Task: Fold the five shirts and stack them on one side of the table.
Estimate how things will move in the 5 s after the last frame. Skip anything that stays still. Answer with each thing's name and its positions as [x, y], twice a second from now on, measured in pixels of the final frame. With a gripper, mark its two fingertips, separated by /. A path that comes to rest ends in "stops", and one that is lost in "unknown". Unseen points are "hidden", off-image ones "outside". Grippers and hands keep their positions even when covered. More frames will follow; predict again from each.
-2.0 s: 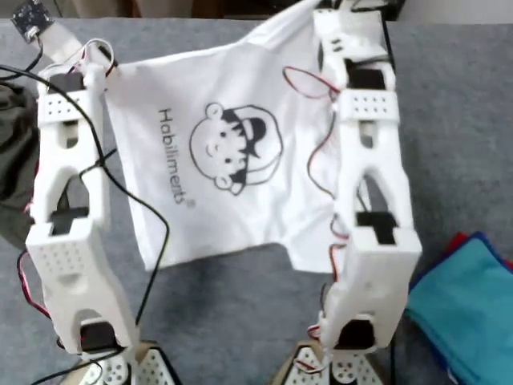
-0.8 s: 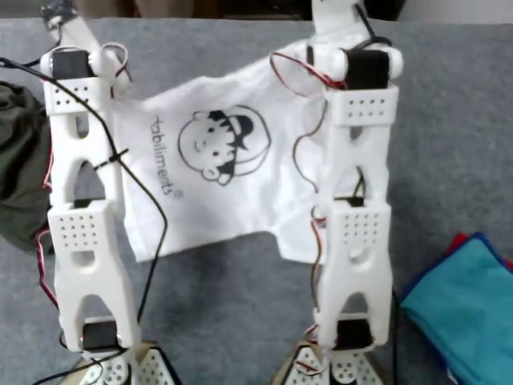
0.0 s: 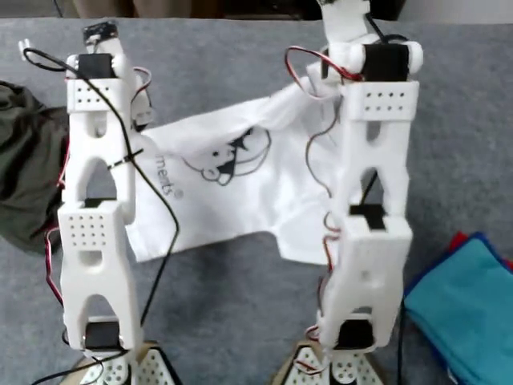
white printed T-shirt: [252, 178] [252, 185] [252, 188] [253, 191] [253, 192] stops
left gripper: [136, 132]/[132, 133] [141, 157]/[137, 158] [145, 191]/[141, 192] [146, 218]/[142, 219] [148, 216]/[144, 217] [150, 222]/[146, 222] [152, 227]/[148, 228] [155, 231]/[149, 231] [164, 237]/[149, 234] [163, 235]/[138, 235] [158, 206]/[138, 209]
right gripper: [337, 89]/[341, 88] [348, 145]/[352, 144] [353, 196]/[358, 195] [356, 227]/[361, 225] [354, 239]/[359, 237] [354, 246]/[358, 244] [353, 252]/[358, 251] [353, 255]/[358, 253] [353, 256]/[360, 254] [351, 248]/[367, 245] [343, 205]/[358, 203]

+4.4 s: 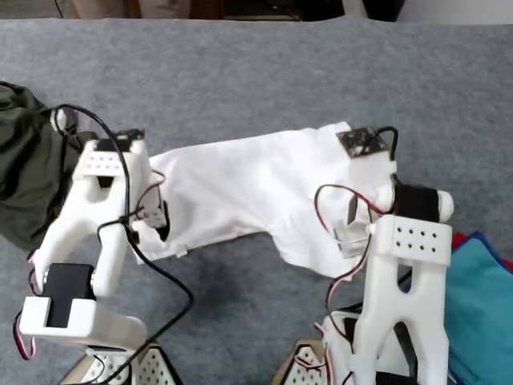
left gripper: [163, 241]/[138, 240] [159, 212]/[138, 214] [154, 183]/[138, 188] [144, 162]/[132, 169] [138, 150]/[126, 156] [158, 196]/[146, 198] [168, 231]/[156, 231] [162, 240]/[150, 241] [156, 224]/[144, 226] [145, 192]/[134, 196] [135, 160]/[123, 166]
right gripper: [353, 257]/[369, 253] [344, 214]/[360, 211] [336, 171]/[351, 170] [335, 143]/[351, 142] [338, 131]/[353, 129] [346, 160]/[359, 156] [353, 179]/[366, 174] [360, 178]/[372, 173] [360, 175]/[372, 170] [355, 182]/[368, 177] [350, 189]/[363, 184]

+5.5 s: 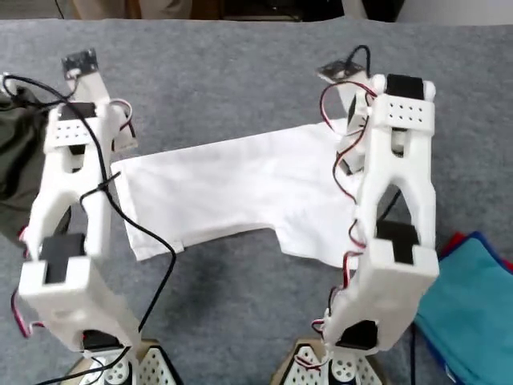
white printed T-shirt: [251, 192] [251, 192] [251, 192] [251, 192] [251, 192] [251, 192] [251, 192] [250, 191] [248, 190] [245, 188] [240, 185]
left gripper: [130, 150]/[119, 156] [142, 195]/[130, 202] [133, 186]/[123, 195] [128, 181]/[119, 189] stops
right gripper: [346, 173]/[359, 167] [351, 211]/[362, 200] [342, 245]/[348, 229] [335, 263]/[340, 243] [334, 260]/[338, 238] [332, 260]/[337, 239] [330, 259]/[333, 244] [329, 251]/[331, 244] [329, 233]/[330, 229] [329, 209]/[330, 205] [318, 186]/[319, 181]

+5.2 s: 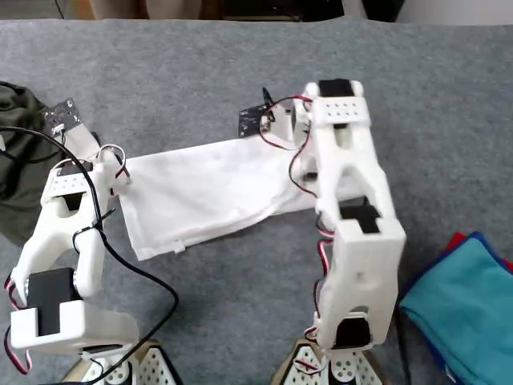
left gripper: [128, 180]/[119, 188] [129, 180]/[119, 188] [129, 180]/[119, 188] [129, 180]/[119, 188] [189, 182]/[180, 188] [249, 185]/[240, 188] [309, 188]/[300, 188] [285, 174]/[279, 174] [277, 166]/[273, 166] [272, 165]/[267, 165] [277, 169]/[272, 169]
right gripper: [310, 176]/[312, 172] [303, 165]/[305, 160] [323, 171]/[327, 160] [344, 176]/[349, 161] [371, 181]/[377, 167] [397, 186]/[405, 173] [424, 190]/[433, 179] [406, 184]/[415, 173] [374, 170]/[384, 160] [342, 153]/[353, 144] [334, 149]/[346, 141]

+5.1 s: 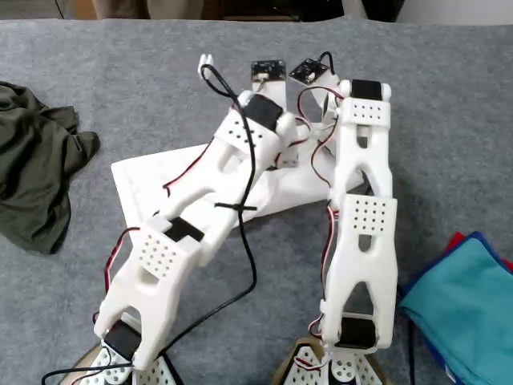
left gripper: [279, 170]/[273, 170] [272, 178]/[264, 178] [252, 174]/[239, 175] [199, 167]/[184, 169] [141, 174]/[125, 179] [145, 207]/[129, 210] [146, 229]/[132, 230] [139, 236]/[130, 236] [129, 229]/[120, 230] [129, 207]/[110, 213] [136, 201]/[109, 210]
right gripper: [334, 149]/[346, 140] [334, 150]/[346, 141] [335, 149]/[347, 140] [338, 138]/[350, 129] [338, 126]/[350, 118] [336, 133]/[348, 125] [336, 139]/[347, 131] [337, 141]/[348, 133] [339, 136]/[351, 128] [362, 124]/[374, 117] [378, 119]/[390, 112]

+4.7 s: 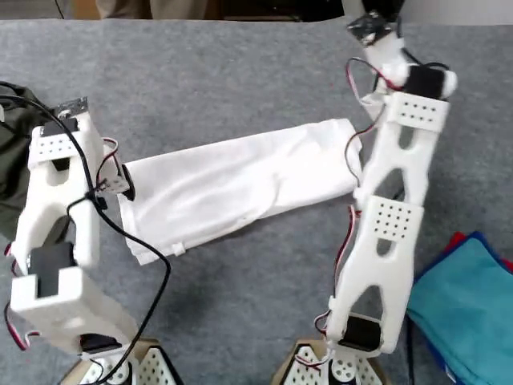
white printed T-shirt: [234, 186] [234, 186] [232, 186] [229, 183] [225, 180] [228, 177] [241, 174] [254, 171] [258, 170] [250, 171] [253, 171]
left gripper: [131, 199]/[105, 209] [139, 203]/[112, 211] [131, 205]/[121, 208] [151, 189]/[143, 191] [171, 172]/[165, 174] [198, 161]/[193, 162] [236, 158]/[231, 160] [273, 156]/[268, 157] [274, 146]/[270, 147] [221, 125]/[216, 126] [239, 136]/[234, 137]
right gripper: [376, 119]/[387, 112] [380, 119]/[391, 112] [380, 119]/[391, 112] [389, 122]/[400, 118] [397, 126]/[410, 125] [402, 128]/[415, 128] [402, 128]/[415, 128] [402, 128]/[415, 128] [404, 128]/[416, 128] stops

